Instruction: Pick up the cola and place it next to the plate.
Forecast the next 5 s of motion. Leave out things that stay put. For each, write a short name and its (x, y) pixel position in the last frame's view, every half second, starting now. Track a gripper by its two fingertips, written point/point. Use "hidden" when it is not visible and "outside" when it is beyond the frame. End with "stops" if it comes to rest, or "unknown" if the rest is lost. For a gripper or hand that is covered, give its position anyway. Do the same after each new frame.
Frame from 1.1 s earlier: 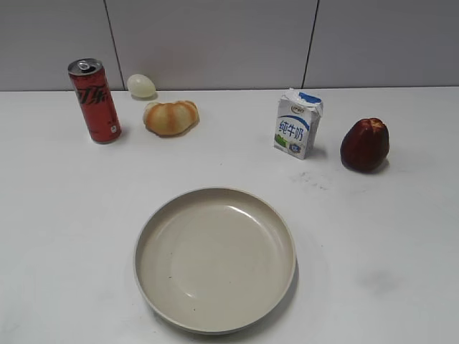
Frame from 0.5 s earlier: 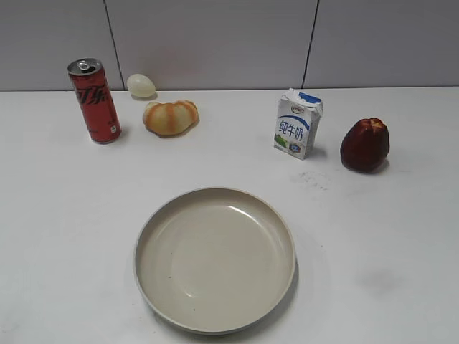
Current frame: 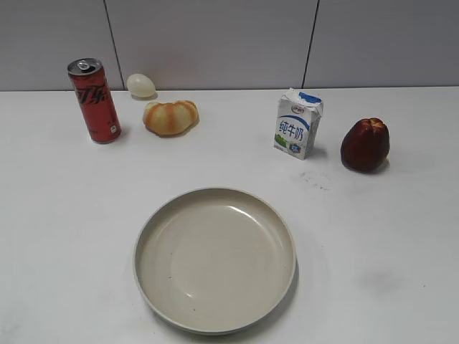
red cola can: (95, 101) (95, 101) (95, 101) (95, 101) (95, 101) (95, 101) (95, 105) (148, 71) (214, 111) (220, 148) (225, 149)
black robot gripper: outside outside outside (46, 42)/(94, 44) (56, 54)/(102, 58) (67, 75)/(109, 79) (68, 77)/(108, 84) (124, 42)/(166, 51) (197, 84)/(236, 96) (203, 119)/(242, 134) (205, 112)/(249, 129)

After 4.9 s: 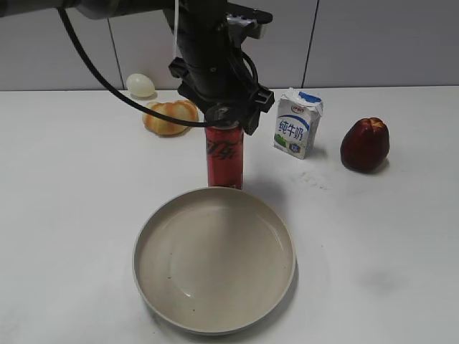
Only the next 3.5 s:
black robot gripper: (204, 117)/(250, 135) (144, 97)/(188, 109) (41, 78)/(88, 82) outside outside outside outside outside

